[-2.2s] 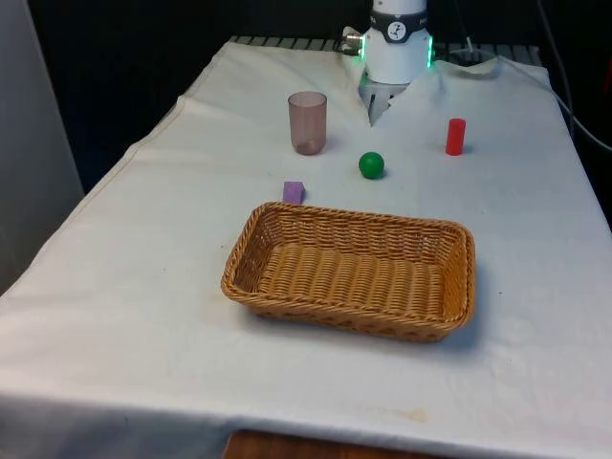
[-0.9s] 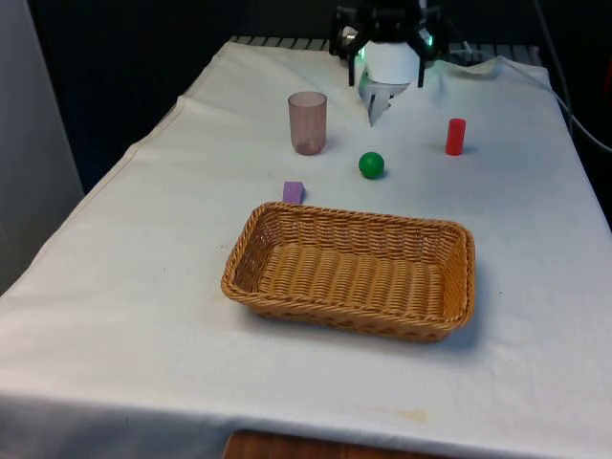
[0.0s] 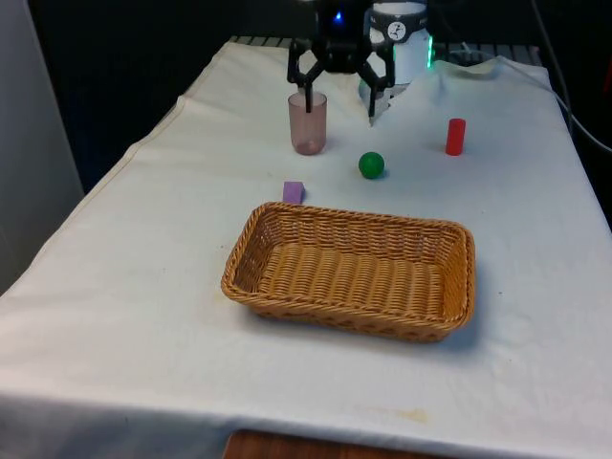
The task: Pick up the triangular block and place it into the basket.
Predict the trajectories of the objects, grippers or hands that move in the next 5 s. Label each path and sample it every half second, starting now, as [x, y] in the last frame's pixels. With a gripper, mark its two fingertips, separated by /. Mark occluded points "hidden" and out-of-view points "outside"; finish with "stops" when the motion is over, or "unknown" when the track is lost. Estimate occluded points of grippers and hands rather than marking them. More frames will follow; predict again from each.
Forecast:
purple triangular block: [294, 193] [294, 193] [294, 193] [294, 193] [294, 193] [293, 193] [288, 193] [283, 192] [279, 191] [276, 186] [275, 171]
black two-finger gripper: [309, 112]/[371, 117] [295, 129]/[355, 135] [281, 146]/[339, 152] [270, 159]/[328, 166] [262, 167]/[318, 174] [262, 174]/[316, 182] [264, 181]/[307, 188] [267, 188]/[298, 193] [268, 192]/[290, 197] [265, 187]/[288, 192] [264, 173]/[288, 177]

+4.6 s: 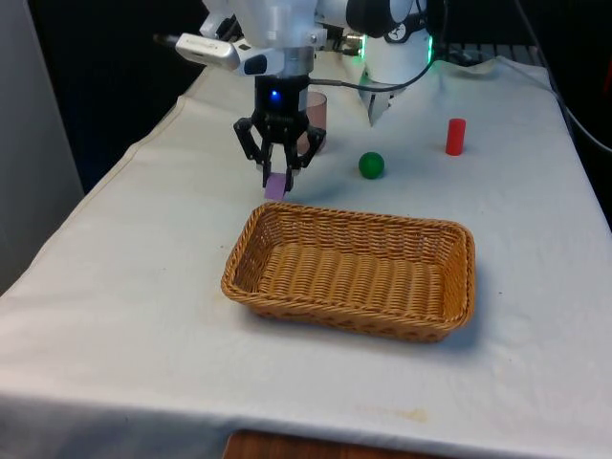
purple triangular block: [275, 186] [275, 168] [275, 150] [278, 142] [284, 152] [290, 161] [300, 197] [311, 240] [322, 255] [334, 264] [352, 258]
black two-finger gripper: [265, 186]/[288, 191] [264, 170]/[288, 173] [264, 152]/[289, 155] [265, 145]/[292, 148] [271, 155]/[299, 158] [276, 164]/[306, 167] [285, 200]/[315, 203] [295, 241]/[326, 245] [302, 256]/[337, 260] [308, 263]/[348, 268] [293, 254]/[366, 262]

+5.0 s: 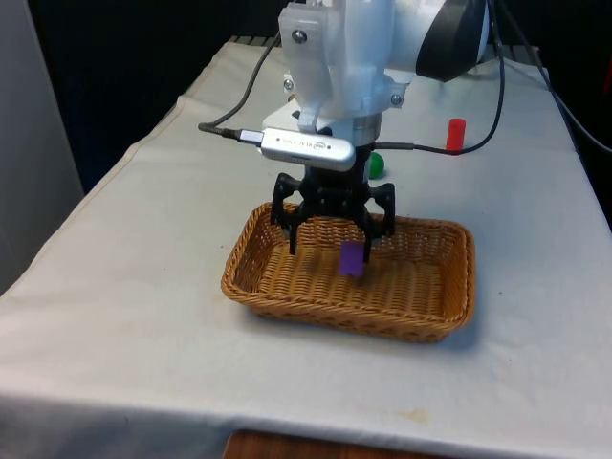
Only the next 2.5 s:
purple triangular block: [352, 258] [350, 266] stops
black two-finger gripper: [293, 254]/[366, 262] [291, 251]/[366, 258] [290, 238]/[367, 246] [289, 205]/[369, 213] [288, 165]/[371, 173] [287, 142]/[373, 148]

